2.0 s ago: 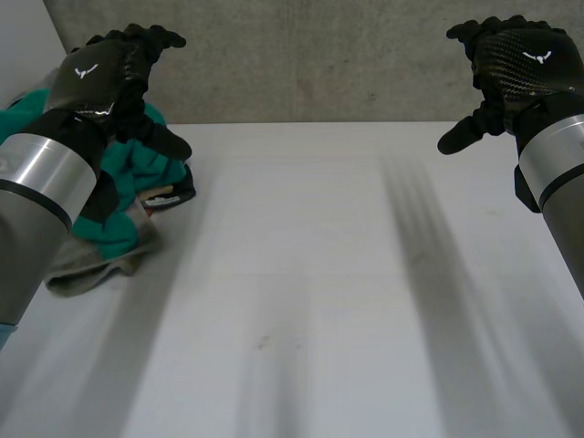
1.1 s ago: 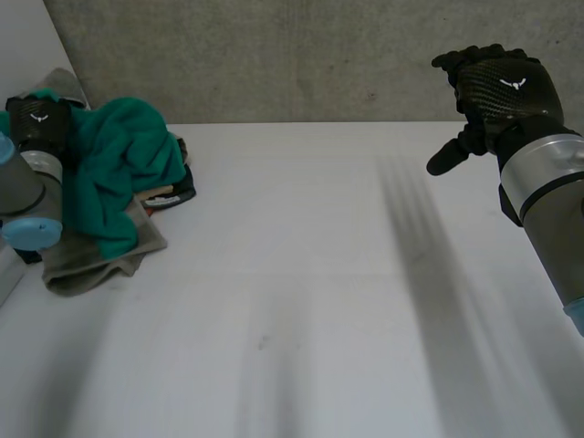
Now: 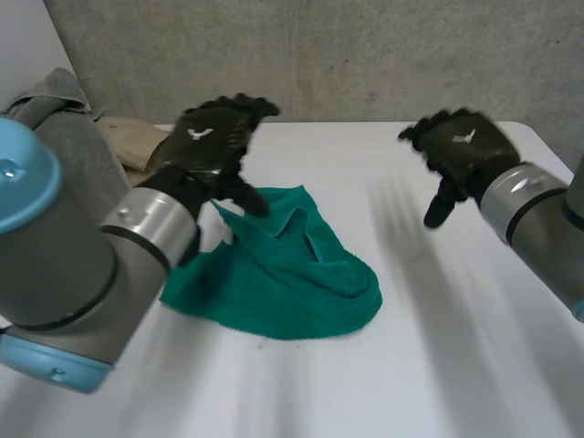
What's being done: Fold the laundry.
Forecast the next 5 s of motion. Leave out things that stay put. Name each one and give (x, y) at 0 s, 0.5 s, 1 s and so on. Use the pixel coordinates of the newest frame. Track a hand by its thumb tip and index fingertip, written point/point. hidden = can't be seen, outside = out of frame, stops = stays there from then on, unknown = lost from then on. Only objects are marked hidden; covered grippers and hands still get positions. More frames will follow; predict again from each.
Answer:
green towel: (276, 269) (276, 269) (276, 269) (272, 236) (328, 159) (339, 109) (336, 69) (342, 278) (370, 283) (370, 283) (353, 270)
left robot hand: (266, 212)/(277, 110) (239, 244)/(262, 166) (224, 254)/(246, 203) (205, 181)/(224, 129) (157, 114)/(175, 66) (154, 87)/(167, 47) (164, 68)/(170, 36) (173, 360)/(199, 328) (195, 246)/(211, 214) (201, 257)/(222, 224) (197, 254)/(219, 213)
right robot hand: (429, 224)/(400, 136) (393, 246)/(344, 182) (331, 243)/(304, 206) (322, 181)/(304, 150) (478, 145)/(442, 99) (512, 108)/(484, 62) (507, 68)/(493, 27) (529, 333)/(500, 299) (490, 230)/(469, 202) (517, 345)/(474, 268) (515, 339)/(488, 287)

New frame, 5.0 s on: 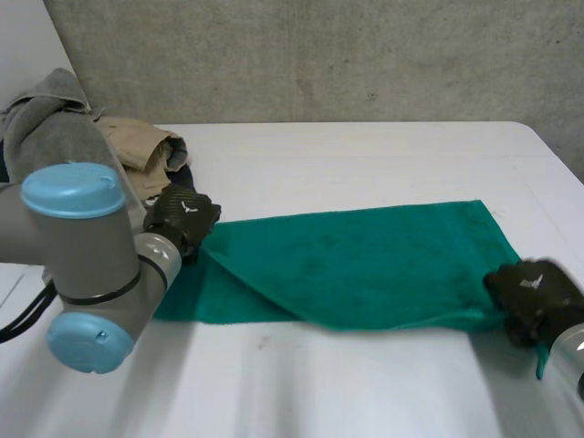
green towel: (353, 270) (358, 189) (362, 108) (342, 159) (356, 296) (354, 258) (354, 260) (356, 260) (357, 260) (361, 260) (348, 262)
left robot hand: (197, 254)/(219, 213) (182, 188)/(198, 147) (168, 122)/(176, 81) (193, 206)/(206, 164) (173, 347)/(196, 315) (208, 210)/(229, 166) (219, 235)/(247, 153) (217, 246)/(246, 161) (212, 261)/(243, 173) (214, 263)/(244, 175) (208, 257)/(239, 166)
right robot hand: (515, 339)/(488, 287) (534, 237)/(513, 189) (554, 135)/(539, 91) (518, 181)/(505, 146) (552, 315)/(529, 288) (478, 203)/(463, 167) (518, 268)/(487, 200) outside (537, 271)/(520, 208) (520, 282)/(505, 248) (313, 289)/(300, 258)

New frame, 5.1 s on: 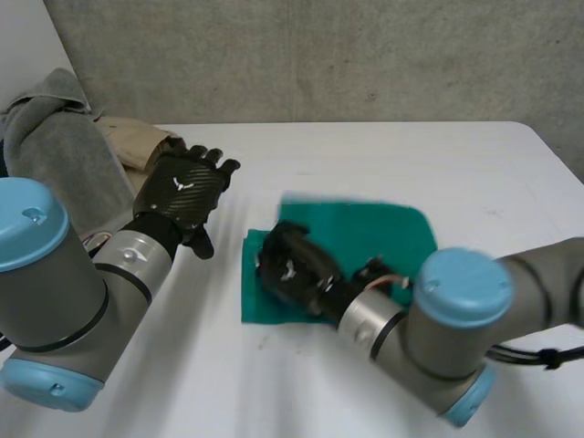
green towel: (345, 262) (345, 271) (354, 272) (354, 272) (343, 274) (326, 279) (315, 281) (315, 281) (315, 281) (379, 252) (540, 187)
left robot hand: (207, 255)/(238, 164) (248, 255)/(283, 168) (240, 248)/(270, 157) (249, 241)/(275, 146) (263, 237)/(287, 142) (262, 227)/(284, 131) (265, 223)/(287, 127) (275, 226)/(301, 131) (329, 263)/(405, 165) (345, 270)/(435, 170) (358, 261)/(452, 152)
right robot hand: (272, 290)/(259, 260) (442, 303)/(419, 251) (368, 312)/(317, 257) (397, 315)/(354, 252) (424, 294)/(396, 225) (368, 276)/(336, 195) (348, 272)/(317, 187) (380, 291)/(358, 211) (357, 324)/(346, 248) (417, 255)/(405, 214) (582, 187)/(572, 153)

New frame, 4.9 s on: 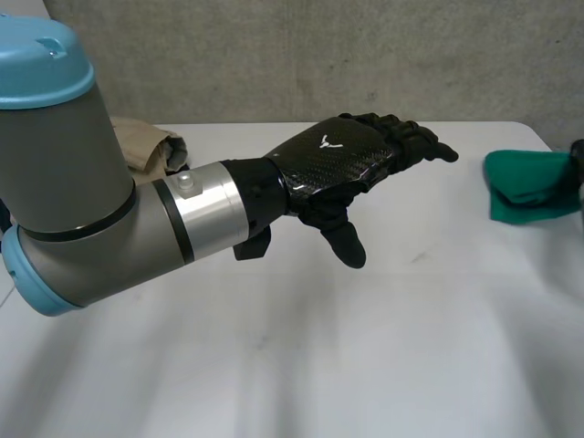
gray towel: (77, 187) (77, 187) (77, 187) (150, 214) (273, 259) (297, 268) (297, 268) (288, 269) (275, 273) (276, 278) (276, 278)
left robot hand: (359, 265)/(456, 157) (354, 245)/(435, 133) (159, 184)/(180, 131) (169, 197)/(171, 151) (316, 260)/(326, 185) (215, 258)/(230, 186) (171, 290)/(184, 214) (159, 262)/(169, 176) (169, 258)/(183, 171) (202, 308)/(226, 237) (208, 312)/(229, 266)
right robot hand: (582, 187)/(572, 153) outside (454, 288)/(415, 205) (460, 283)/(424, 199) (469, 275)/(440, 188) (427, 293)/(391, 210) (366, 250)/(343, 183) (299, 248)/(277, 210) (280, 300)/(244, 240) (382, 319)/(352, 239) (396, 362)/(370, 286)

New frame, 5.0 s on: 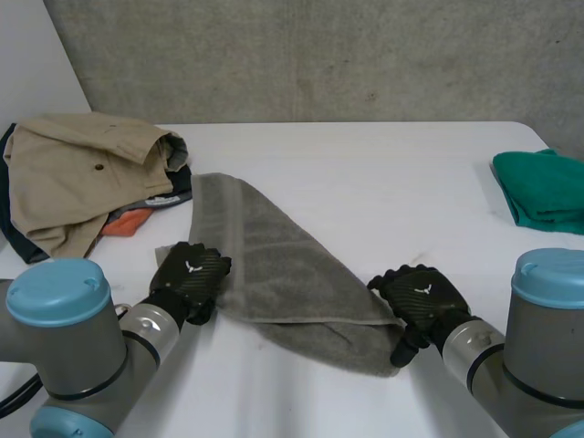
gray towel: (276, 278) (260, 301) (239, 328) (350, 254) (393, 249) (374, 266) (374, 266) (370, 164) (192, 183) (201, 186) (263, 173)
left robot hand: (208, 312)/(229, 266) (215, 224)/(240, 166) (237, 246)/(262, 195) (205, 171)/(214, 137) (197, 212)/(206, 155) (212, 257)/(218, 187) (287, 328)/(292, 268) (245, 132)/(248, 91) (206, 151)/(215, 109) (181, 138)/(205, 72) (139, 141)/(163, 80)
right robot hand: (396, 362)/(370, 286) (353, 360)/(334, 279) (307, 368)/(286, 280) (372, 177)/(354, 124) (347, 186)/(326, 127) (362, 249)/(332, 172) (453, 250)/(413, 203) (488, 111)/(473, 84) (444, 183)/(427, 113) (294, 226)/(290, 166) (353, 180)/(339, 131)

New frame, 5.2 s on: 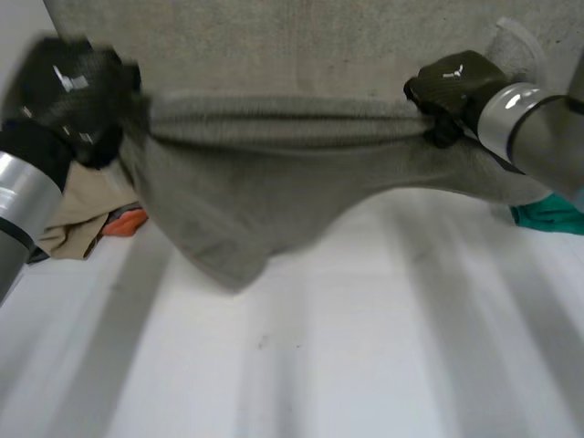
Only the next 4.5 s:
gray towel: (301, 164) (324, 178) (332, 201) (339, 224) (347, 246) (346, 244) (345, 243) (346, 245) (347, 241) (339, 210)
left robot hand: (119, 146)/(138, 96) (185, 116)/(199, 91) (189, 155)/(204, 122) (192, 194)/(210, 152) (195, 233)/(215, 183) (195, 234)/(215, 183) (195, 235)/(215, 184) (186, 247)/(208, 197) (179, 239)/(201, 194) (195, 146)/(207, 111)
right robot hand: (433, 139)/(409, 94) (431, 128)/(417, 87) (443, 189)/(428, 144) (456, 250)/(438, 202) (469, 311)/(449, 260) (464, 304)/(447, 259) (460, 297)/(446, 258) (482, 289)/(460, 251) (509, 263)/(480, 223) (495, 183)/(478, 146)

